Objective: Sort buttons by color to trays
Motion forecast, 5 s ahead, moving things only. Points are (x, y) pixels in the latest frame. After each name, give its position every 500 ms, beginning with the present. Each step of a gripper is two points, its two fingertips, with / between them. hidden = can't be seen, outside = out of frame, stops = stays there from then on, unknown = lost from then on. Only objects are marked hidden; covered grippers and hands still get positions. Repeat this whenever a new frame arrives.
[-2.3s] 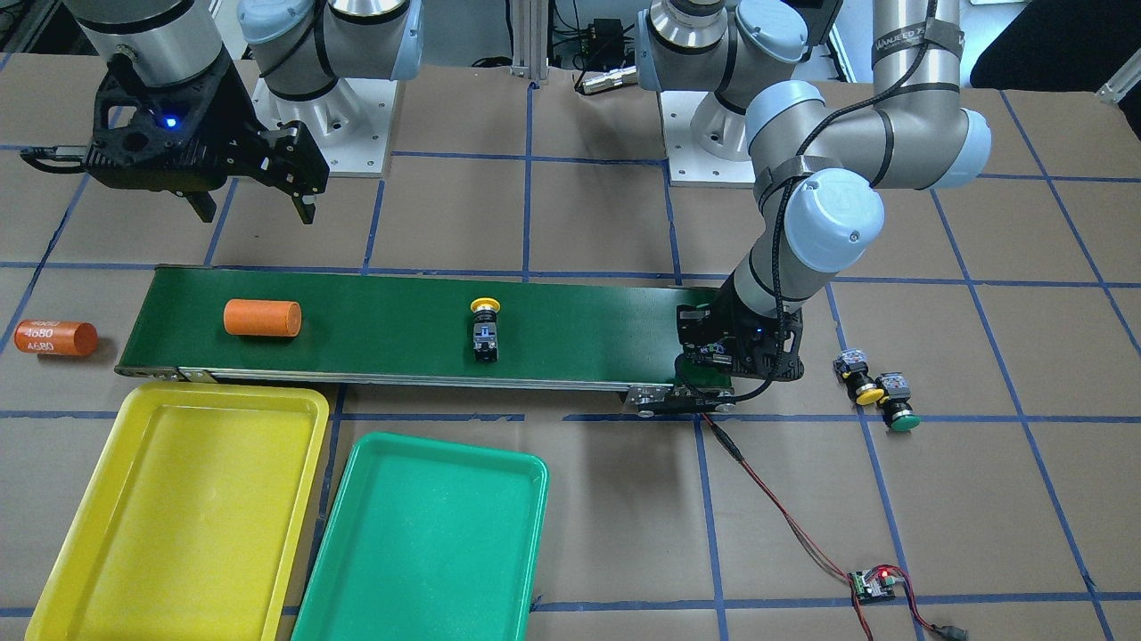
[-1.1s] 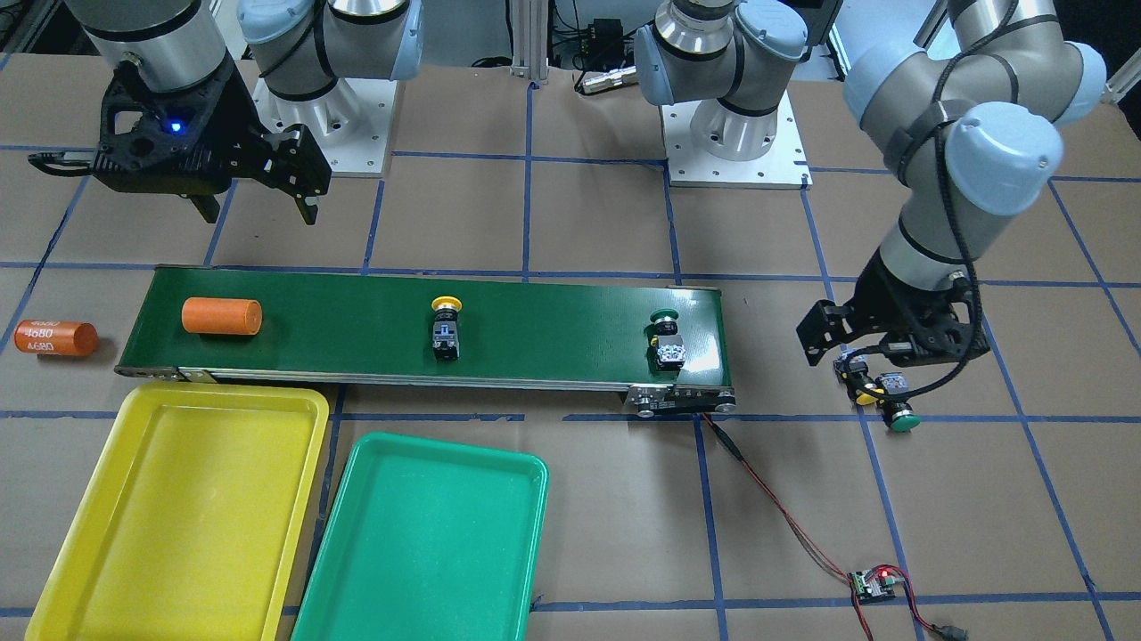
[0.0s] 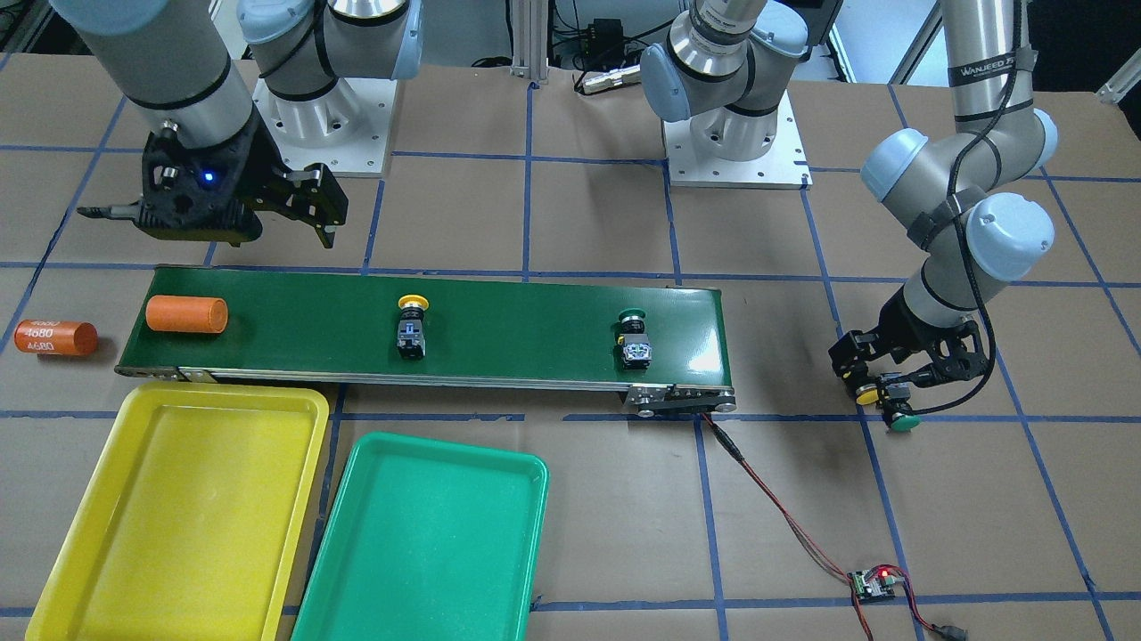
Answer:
plain orange cylinder: (185, 313) (170, 313) (152, 314) (128, 318) (103, 321) hidden hidden hidden hidden hidden (118, 292)
orange cylinder with white print: (55, 337) (55, 337) (52, 337) (44, 338) (36, 340) (31, 345) (28, 352) (25, 360) hidden hidden hidden
yellow push button: (412, 326) (396, 326) (380, 326) (364, 326) (349, 326) (316, 342) (271, 371) (226, 399) (209, 417) (199, 433) (189, 449)
green push button: (633, 338) (618, 338) (603, 338) (587, 337) (572, 335) (557, 334) (542, 334) (527, 333) (512, 333) (497, 333) (481, 333)
yellow push button: (858, 377) (861, 379) (849, 374) (807, 359) (766, 343) (736, 337) (715, 337) (694, 337) (678, 336) (664, 335) (650, 335)
robot's left gripper: (887, 361)/(834, 372) (872, 367)/(829, 376) (866, 375)/(843, 380) (867, 372)/(839, 375) (798, 341)/(767, 340) (733, 331)/(703, 327) (716, 331)/(688, 326) (711, 330)/(677, 324) (752, 326)/(686, 316) (882, 336)/(813, 334) (941, 378)/(877, 381)
robot's right gripper: (327, 241)/(244, 240) (360, 282)/(289, 282) (387, 293)/(322, 293) (393, 303)/(333, 303) (380, 318)/(329, 316) (359, 326)/(322, 325) (333, 340)/(309, 338) (252, 396)/(224, 395) (163, 440)/(135, 444) (152, 448)/(107, 456) (184, 420)/(112, 435)

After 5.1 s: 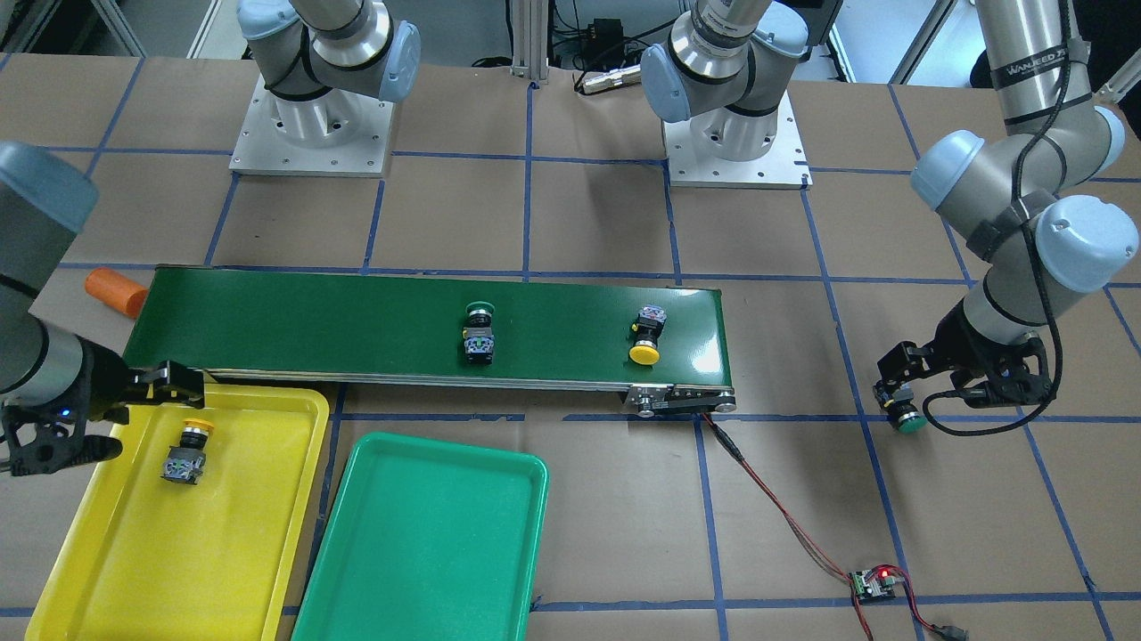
green push button: (478, 333) (463, 332) (447, 332) (432, 331) (417, 330) (402, 329) (386, 329) (374, 329) (362, 329) (342, 341) (311, 366)
yellow push button: (647, 335) (633, 334) (618, 334) (603, 333) (588, 333) (574, 333) (558, 331) (543, 331) (529, 330) (514, 329) (498, 329)
green push button: (899, 402) (901, 404) (904, 406) (907, 408) (832, 372) (755, 337) (721, 337) (708, 337) (696, 337) (684, 336) (669, 335)
robot's left gripper: (946, 384)/(883, 388) (941, 398)/(884, 404) (923, 405)/(877, 410) (906, 411)/(881, 413) (862, 378)/(834, 375) (760, 344)/(732, 338) (728, 342)/(701, 335) (718, 337)/(692, 331) (734, 336)/(676, 322) (784, 306)/(712, 291) (846, 215)/(764, 212)
robot's right gripper: (197, 400)/(127, 415) (264, 310)/(196, 322) (319, 306)/(256, 312) (338, 315)/(276, 320) (349, 320)/(287, 322) (364, 323)/(305, 322) (386, 322)/(328, 322) (391, 326)/(334, 327) (381, 330)/(329, 331) (369, 335)/(336, 336) (341, 358)/(309, 359)

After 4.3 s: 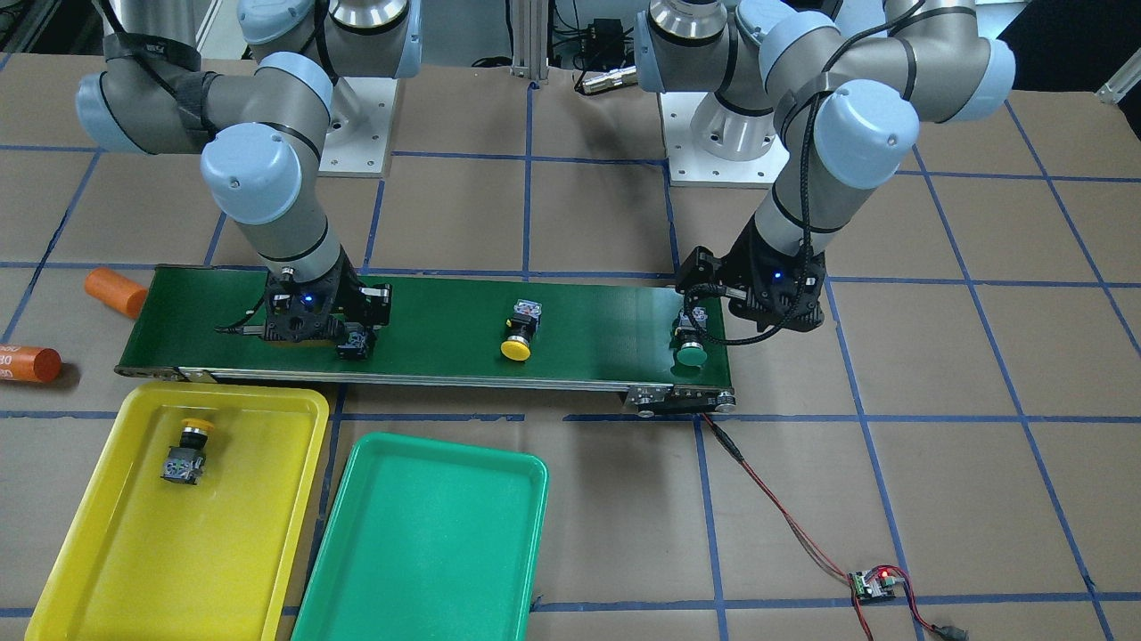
green push button: (355, 329) (324, 355) (298, 382) (330, 430) (361, 478) (374, 499) stops
yellow push button: (521, 329) (505, 329) (489, 329) (474, 329) (459, 328) (444, 327) (428, 327) (412, 326) (396, 325) (379, 325) (363, 324)
green push button: (690, 337) (675, 336) (660, 335) (645, 334) (630, 333) (615, 333) (600, 333) (585, 333) (569, 333) (552, 332) (536, 331)
robot's left gripper: (754, 326)/(688, 311) (821, 252)/(742, 243) (858, 179)/(775, 179) (854, 174)/(773, 179) (837, 195)/(759, 202) (828, 209)/(750, 214) (803, 207)/(722, 208) (801, 199)/(720, 199) stops
robot's right gripper: (375, 332)/(335, 333) (357, 343)/(326, 344) (312, 382)/(277, 382) (325, 448)/(289, 449) (392, 488)/(352, 489) (395, 468)/(321, 470) (325, 363)/(245, 365) (311, 287)/(243, 291) (322, 285)/(263, 287) (350, 300)/(296, 297) (379, 325)/(325, 321)

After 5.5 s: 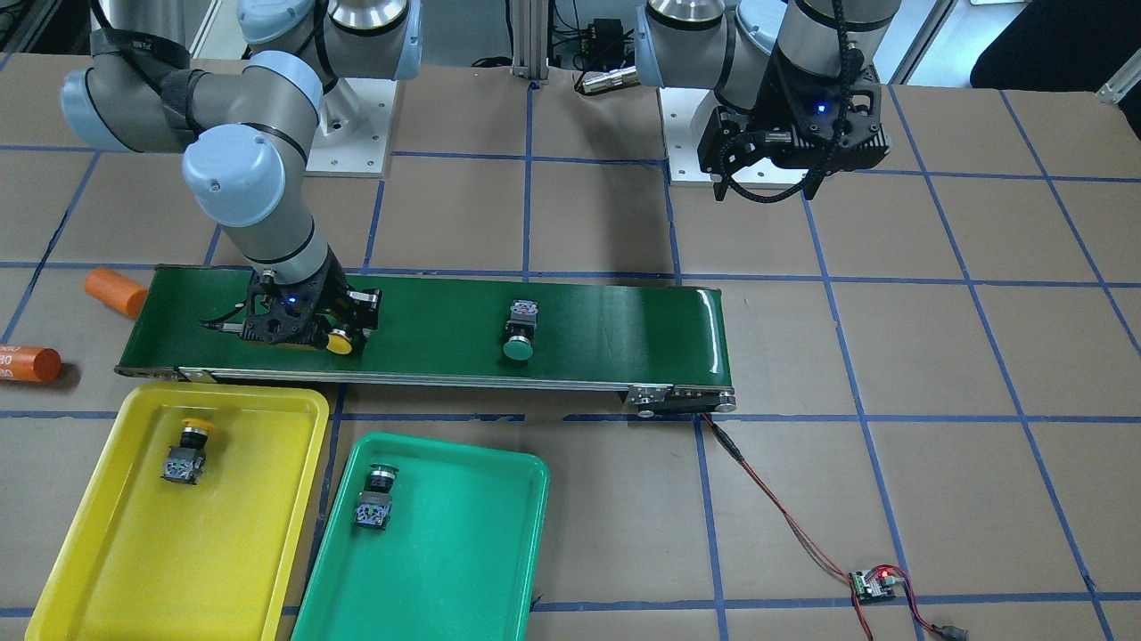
yellow push button: (346, 324) (314, 369) (282, 413) (257, 438) (231, 463) (207, 488) stops
green push button: (521, 329) (505, 329) (489, 329) (473, 329) (456, 328) (440, 328) (424, 327) (409, 326) (393, 326) (378, 325) (363, 325)
robot's right gripper: (365, 334)/(328, 331) (334, 356)/(310, 354) (281, 431)/(253, 430) (210, 477)/(174, 479) (228, 432)/(163, 437) (279, 318)/(226, 320) (307, 299)/(257, 302) (320, 298)/(254, 300) (335, 298)/(271, 299) (366, 295)/(305, 295) (381, 298)/(320, 298)

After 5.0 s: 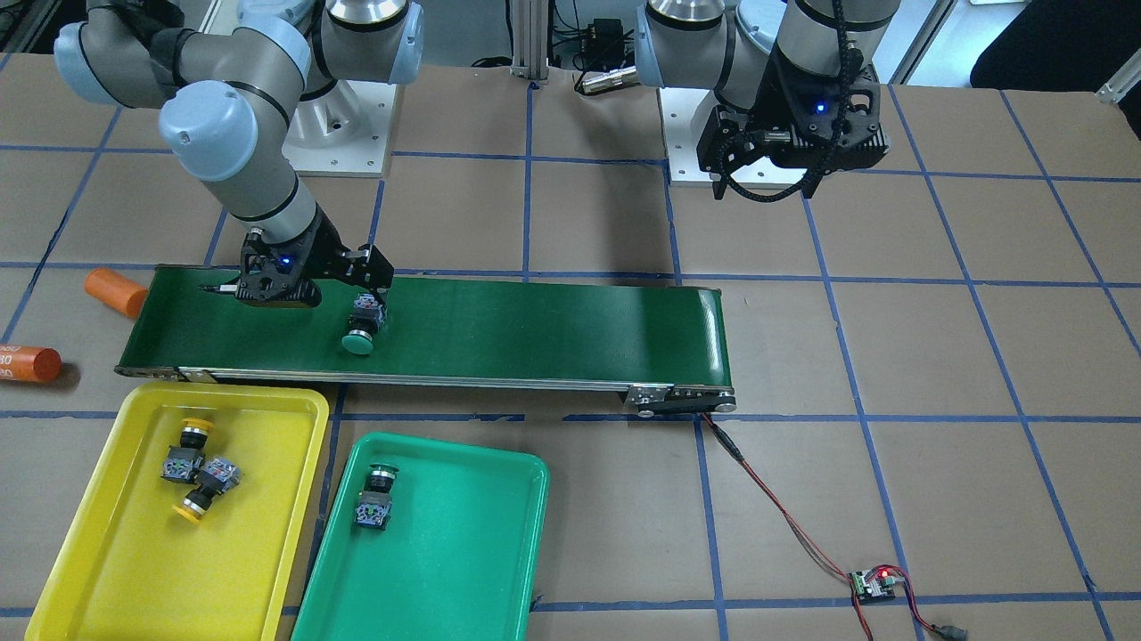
green push button: (364, 324) (347, 345) (330, 367) (328, 393) (372, 437) (417, 481) (428, 491) stops
robot's left gripper: (799, 196)/(719, 196) (795, 201)/(715, 201) (793, 204)/(714, 204) (791, 201)/(712, 201) (790, 201)/(712, 201) (790, 201)/(713, 201) (794, 196)/(716, 196) (818, 189)/(738, 190) (839, 177)/(760, 179) stops
robot's right gripper: (380, 298)/(320, 297) (374, 310)/(315, 308) (345, 322)/(317, 321) (348, 390)/(317, 390) (410, 451)/(371, 455) (425, 447)/(351, 454) (383, 349)/(294, 355) (338, 230)/(245, 237) (325, 210)/(228, 217) (332, 209)/(236, 217) (334, 208)/(239, 217)

